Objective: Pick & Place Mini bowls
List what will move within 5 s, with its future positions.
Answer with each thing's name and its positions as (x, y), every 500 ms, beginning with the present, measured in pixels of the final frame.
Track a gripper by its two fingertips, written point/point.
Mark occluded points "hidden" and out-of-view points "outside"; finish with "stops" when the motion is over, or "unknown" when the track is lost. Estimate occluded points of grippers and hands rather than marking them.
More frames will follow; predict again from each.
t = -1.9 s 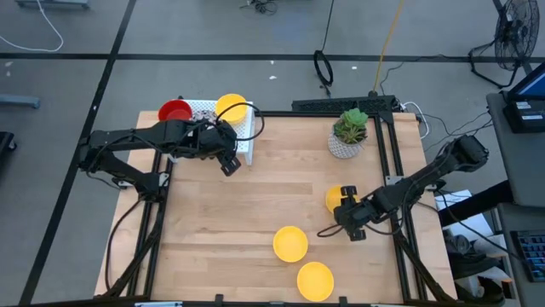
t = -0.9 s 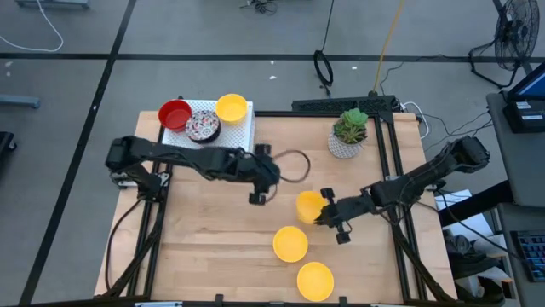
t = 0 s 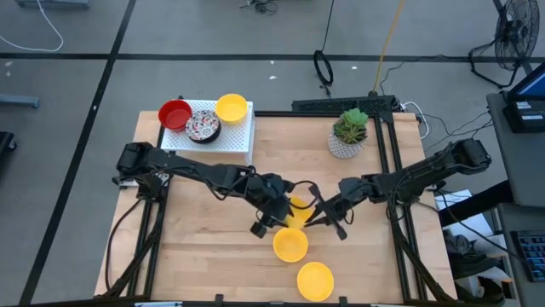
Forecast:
yellow mini bowl: (295, 212) (295, 212) (297, 198) (281, 140) (259, 115) (236, 101) (234, 104) (231, 107) stops
robot's left gripper: (294, 218)/(288, 227) (287, 229)/(287, 229) (289, 221)/(289, 221) (290, 156)/(290, 156) (258, 109)/(258, 109) (246, 113)/(246, 113) (241, 113)/(244, 117) (236, 105)/(245, 115) (258, 148)/(264, 161) (270, 198)/(274, 211) (277, 219)/(281, 232)
robot's right gripper: (302, 224)/(302, 224) (303, 226)/(300, 219) (319, 214)/(315, 203) (324, 211)/(320, 201) (325, 211)/(321, 201) (325, 211)/(321, 201) (325, 211)/(321, 201) (324, 211)/(321, 201) (316, 222)/(313, 213) (318, 229)/(315, 220) (318, 229)/(315, 220)

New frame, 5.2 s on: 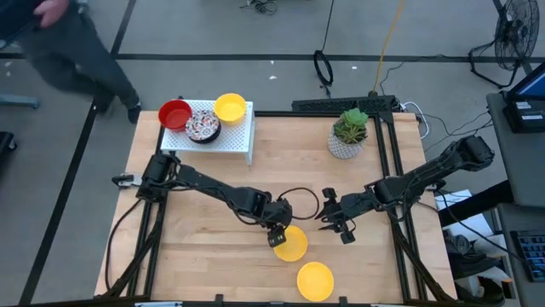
yellow mini bowl: (290, 244) (281, 239) (277, 180) (249, 116) (235, 103) (230, 104) stops
yellow mini bowl: (315, 281) (315, 281) (315, 281) (315, 281) (315, 281) (315, 281) (315, 281) (315, 281) (315, 281) (317, 279) (319, 266)
robot's left gripper: (277, 219)/(282, 232) (278, 227)/(278, 228) (280, 174)/(280, 175) (237, 101)/(238, 101) (222, 95)/(222, 96) (218, 97)/(220, 98) (211, 88)/(219, 92) (235, 104)/(242, 110) (251, 138)/(257, 146) (252, 155)/(258, 164) (253, 159)/(259, 168)
robot's right gripper: (318, 229)/(315, 220) (318, 229)/(315, 220) (318, 229)/(315, 220) (319, 229)/(315, 220) (318, 225)/(314, 216) (316, 221)/(312, 212) (316, 221)/(312, 212) (319, 231)/(316, 222) (317, 260)/(313, 251) (313, 267)/(311, 258) (310, 261)/(310, 260)

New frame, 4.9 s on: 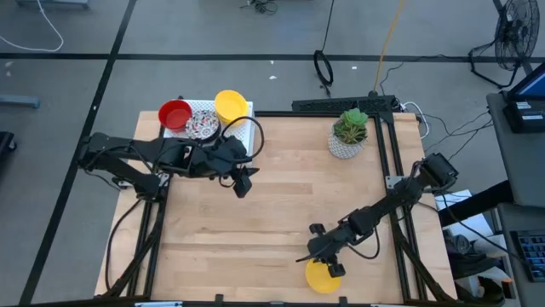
yellow mini bowl: (323, 275) (305, 231) (286, 187) (282, 171) (279, 163) (275, 156) (259, 138) (236, 113) (224, 99) (228, 101) (232, 104)
robot's left gripper: (253, 159)/(259, 168) (255, 171)/(259, 181) (265, 167)/(269, 178) (269, 150)/(273, 160) (272, 148)/(273, 150) (272, 147)/(273, 147) (252, 103)/(253, 104) (213, 84)/(214, 84) (211, 91)/(211, 91) (217, 90)/(218, 91) (221, 95)/(222, 96)
robot's right gripper: (312, 263)/(311, 261) (294, 231)/(294, 231) (286, 166)/(286, 166) (284, 156)/(284, 156) (282, 154)/(283, 154) (289, 169)/(292, 157) (313, 176)/(314, 164) (317, 181)/(318, 170) stops

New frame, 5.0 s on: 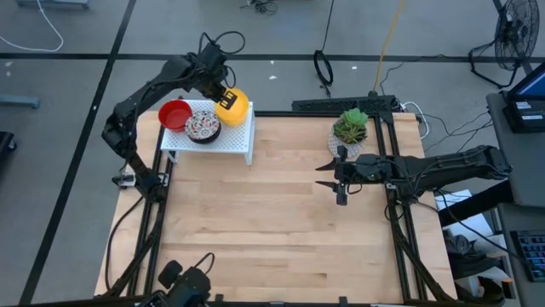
robot's left gripper: (221, 95)/(222, 96) (215, 89)/(220, 93) (196, 81)/(203, 86) (157, 103)/(164, 106) (159, 122)/(165, 125) (211, 134)/(214, 139) (225, 154)/(226, 161) (226, 166)/(226, 174) (225, 173)/(227, 180) stops
robot's right gripper: (316, 180)/(316, 169) (316, 180)/(316, 169) (330, 172)/(331, 161) (336, 175)/(337, 164) (337, 176)/(337, 166) (336, 178)/(336, 169) (335, 180)/(335, 170) (335, 170)/(338, 161) stops

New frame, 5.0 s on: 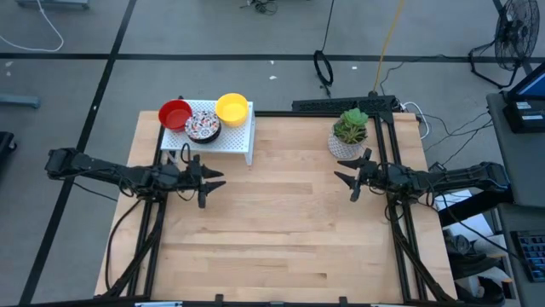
robot's left gripper: (225, 175)/(226, 182) (219, 166)/(220, 173) (205, 154)/(206, 161) (201, 150)/(201, 157) stops
robot's right gripper: (335, 171)/(338, 163) (337, 170)/(340, 162) (344, 166)/(347, 157) stops

